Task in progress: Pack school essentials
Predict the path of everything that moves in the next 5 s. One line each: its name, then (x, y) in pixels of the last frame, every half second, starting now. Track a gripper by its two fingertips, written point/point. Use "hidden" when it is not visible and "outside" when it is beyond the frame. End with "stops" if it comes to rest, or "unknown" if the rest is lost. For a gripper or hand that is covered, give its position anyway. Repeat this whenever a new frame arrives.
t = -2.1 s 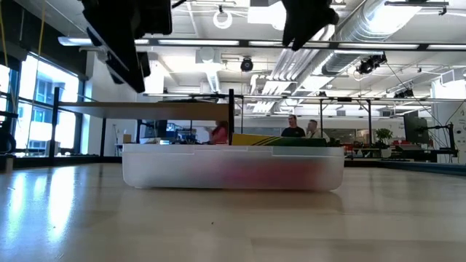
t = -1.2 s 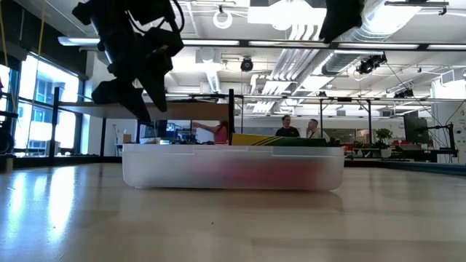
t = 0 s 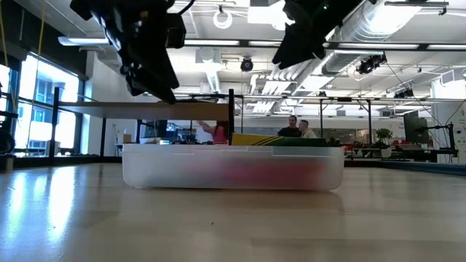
clear pencil case with orange lid: (233, 167) (233, 167) (233, 167) (233, 167) (233, 167) (233, 167) (222, 166) (226, 159) (231, 156) (235, 153) (239, 149)
yellow and green crayon box: (279, 148) (279, 148) (279, 148) (279, 148) (279, 148) (279, 148) (268, 148) (270, 148) (276, 148) (281, 148) (287, 148)
pink marker: (268, 175) (268, 175) (268, 175) (268, 175) (268, 175) (268, 175) (258, 175) (260, 175) (265, 175) (271, 175) (276, 175)
robot's left gripper: (177, 101)/(181, 88) (158, 106)/(154, 94) (153, 127)/(150, 118) (154, 126)/(151, 117) (154, 126)/(151, 117) (154, 127)/(151, 118) (145, 133)/(143, 125) (143, 134)/(142, 127) (131, 134)/(131, 129) (135, 136)/(137, 132) (142, 134)/(142, 127)
robot's right gripper: (274, 63)/(280, 68) (277, 101)/(282, 103) (273, 130)/(276, 130) (274, 148)/(277, 147) (277, 156)/(278, 155) (278, 156)/(278, 155) (278, 154)/(278, 154) (277, 139)/(277, 139) (274, 127)/(275, 127) (272, 118)/(272, 118) (271, 111)/(271, 111)

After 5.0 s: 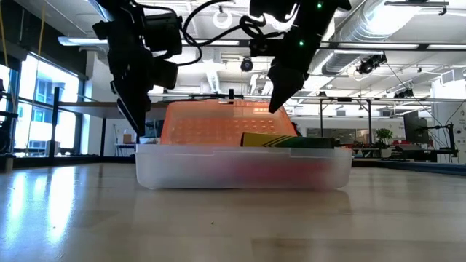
clear pencil case with orange lid: (239, 149) (232, 144) (229, 140) (225, 137) (225, 137) (212, 130) (209, 129) (210, 130) (214, 132) stops
yellow and green crayon box: (287, 148) (280, 147) (278, 146) (273, 143) (271, 143) (266, 141) (269, 140) (272, 141) (270, 144) (268, 148) (268, 148)
pink marker: (276, 175) (269, 174) (265, 173) (254, 172) (252, 171) (245, 172) (240, 177) (243, 180) (257, 178) (272, 176) (272, 176)
robot's left gripper: (142, 134)/(142, 127) (143, 127)/(141, 115) (152, 109)/(150, 89) (165, 94)/(166, 73) (156, 106)/(160, 88) (157, 102)/(163, 84) (162, 98)/(168, 77) (163, 96)/(168, 75) (164, 100)/(169, 79) (164, 104)/(169, 84) (164, 105)/(168, 85)
robot's right gripper: (271, 111)/(271, 111) (269, 102)/(269, 102) (269, 93)/(269, 93) (270, 88)/(270, 88) (271, 88)/(271, 88) (258, 78)/(258, 78) (254, 79)/(254, 78) (254, 78)/(254, 78) (252, 80)/(253, 79) (243, 74)/(245, 73) (269, 66)/(271, 71)

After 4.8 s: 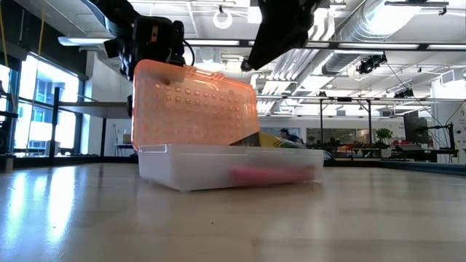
clear pencil case with orange lid: (217, 133) (217, 133) (217, 132) (210, 128) (210, 135) (215, 150) (216, 154) (216, 154) (216, 154) (216, 154) (220, 154)
robot's left gripper: (164, 104)/(168, 84) (166, 104)/(169, 85) (170, 102)/(173, 82) (169, 99)/(170, 76) (164, 95)/(163, 71) (153, 100)/(152, 76) (149, 120)/(146, 104) (124, 118)/(124, 103) (113, 112)/(123, 93) (105, 147)/(119, 131) (121, 163)/(136, 152)
robot's right gripper: (250, 67)/(253, 70) (294, 79)/(295, 85) (298, 143)/(301, 146) (274, 148)/(278, 151) (274, 148)/(278, 151) (274, 114)/(278, 119) (251, 104)/(255, 107) (243, 111)/(246, 112) (230, 108)/(232, 109) (229, 129)/(231, 129) (250, 147)/(251, 147)

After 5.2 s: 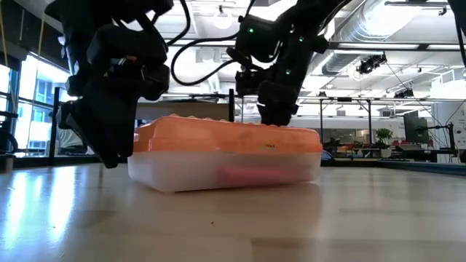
clear pencil case with orange lid: (224, 154) (242, 154) (246, 154) (248, 154) (248, 154) (248, 154) (248, 155) (250, 155) (250, 156) (248, 156) (246, 156)
yellow and green crayon box: (271, 147) (289, 146) (294, 146) (295, 146) (296, 146) (296, 146) (295, 146) (296, 146) (296, 146) (292, 146) (289, 146)
robot's left gripper: (123, 164)/(138, 155) (134, 163)/(147, 155) (149, 158)/(159, 151) (144, 143)/(151, 136) (154, 126)/(160, 117) (167, 121)/(174, 110) (195, 99)/(202, 78) (195, 124)/(202, 108) (193, 138)/(201, 124) (192, 140)/(199, 130) (193, 141)/(198, 131)
robot's right gripper: (259, 151)/(260, 151) (277, 157)/(278, 157) (280, 156)/(283, 156) (276, 119)/(279, 121) (290, 88)/(292, 94) (296, 120)/(296, 124) (289, 127)/(290, 130) (291, 128)/(293, 131) (293, 140)/(294, 143) (288, 127)/(290, 131) (276, 126)/(278, 132)

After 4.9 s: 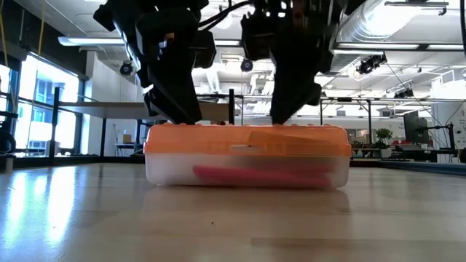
robot's left gripper: (193, 140)/(198, 131) (194, 140)/(199, 131) (197, 133)/(200, 121) (193, 123)/(196, 110) (187, 115)/(190, 103) (186, 122)/(189, 114) (184, 136)/(187, 130) (180, 129)/(182, 120) (180, 82)/(177, 69) (138, 56)/(132, 42) (103, 67)/(102, 65)
robot's right gripper: (275, 117)/(277, 123) (277, 148)/(280, 153) (287, 147)/(290, 150) (277, 120)/(280, 124) (284, 113)/(287, 116) (290, 129)/(294, 131) (295, 127)/(300, 131) (291, 118)/(296, 122) (272, 85)/(277, 90) (267, 49)/(272, 53) (276, 25)/(280, 29)

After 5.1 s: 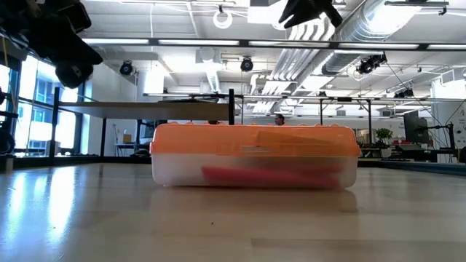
robot's left gripper: (102, 62)/(102, 61) (104, 61)/(104, 61) (112, 67)/(112, 67) stops
robot's right gripper: (279, 23)/(283, 26) (312, 0)/(315, 4) (362, 11)/(365, 14) (362, 47)/(364, 50) (361, 75)/(361, 79) (366, 79)/(367, 83) (376, 106)/(378, 110) (379, 111)/(383, 115) (381, 108)/(385, 111) (379, 111)/(382, 115) (379, 111)/(382, 115)

